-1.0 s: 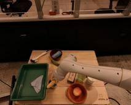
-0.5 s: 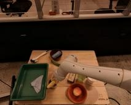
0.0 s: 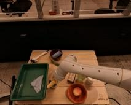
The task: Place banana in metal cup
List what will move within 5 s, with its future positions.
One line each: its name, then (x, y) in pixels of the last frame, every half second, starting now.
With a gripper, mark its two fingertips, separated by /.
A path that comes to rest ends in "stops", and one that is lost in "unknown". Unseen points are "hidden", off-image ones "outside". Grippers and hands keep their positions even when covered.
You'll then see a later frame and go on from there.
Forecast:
robot's right gripper: (56, 85)/(50, 80) (60, 86)/(48, 76) stops

